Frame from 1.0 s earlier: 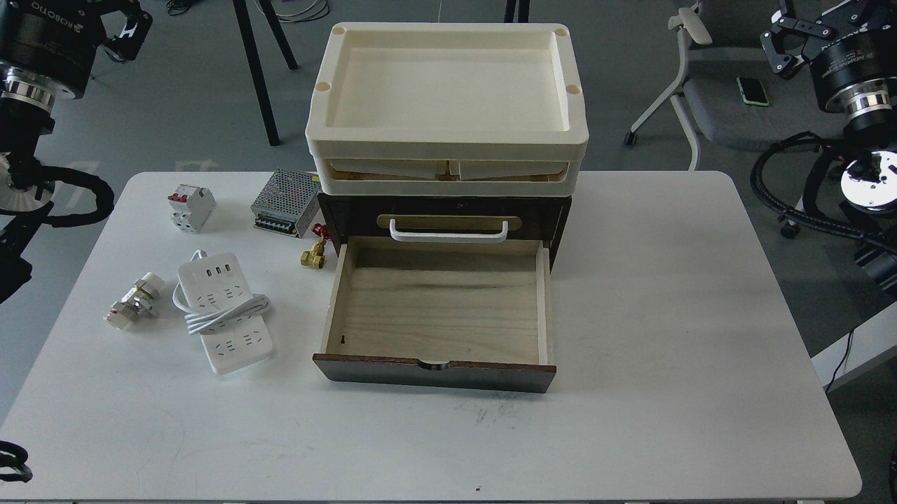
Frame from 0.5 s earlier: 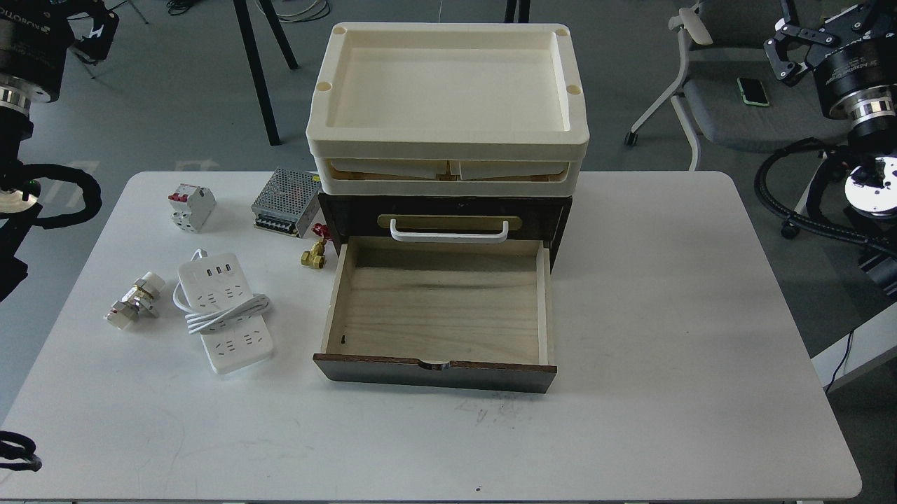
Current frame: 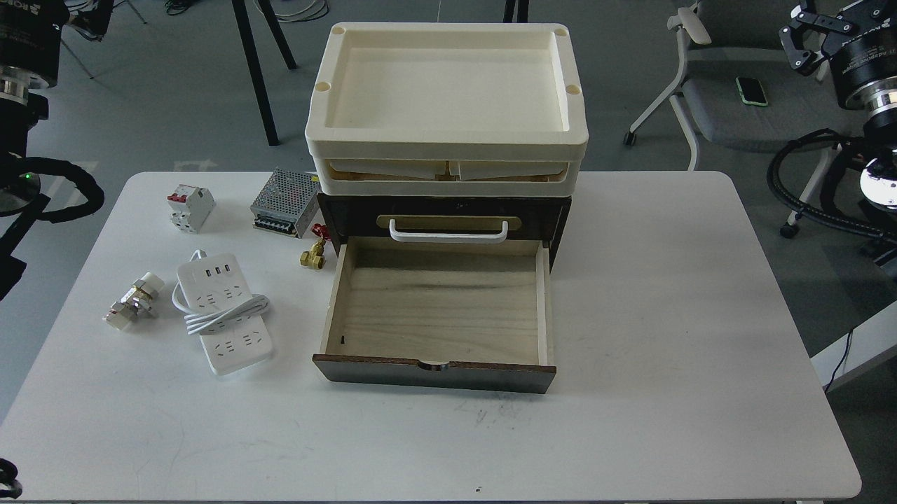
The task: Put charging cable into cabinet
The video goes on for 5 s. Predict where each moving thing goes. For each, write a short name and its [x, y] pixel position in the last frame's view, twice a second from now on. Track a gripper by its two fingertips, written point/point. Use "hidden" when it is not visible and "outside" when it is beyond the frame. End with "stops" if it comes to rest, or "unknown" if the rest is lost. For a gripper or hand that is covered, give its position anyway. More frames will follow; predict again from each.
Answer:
white power strip with cable: [224, 312] [224, 312] [224, 312] [224, 312] [224, 312] [224, 312] [222, 307] [227, 278] [305, 278] [396, 293] [409, 301]
robot's left gripper: outside [238, 63]/[240, 107] [237, 266]/[197, 235] [252, 317]/[222, 283] [259, 321]/[238, 296] [241, 317]/[236, 311] [232, 299]/[231, 299] [203, 250]/[203, 250] [319, 263]/[319, 263] [394, 263]/[394, 263] [404, 279]/[401, 278]
robot's right gripper: outside outside/[875, 4] outside/[878, 40] outside/[881, 54] outside/[890, 59] outside/[891, 64] outside/[892, 74] outside outside stops

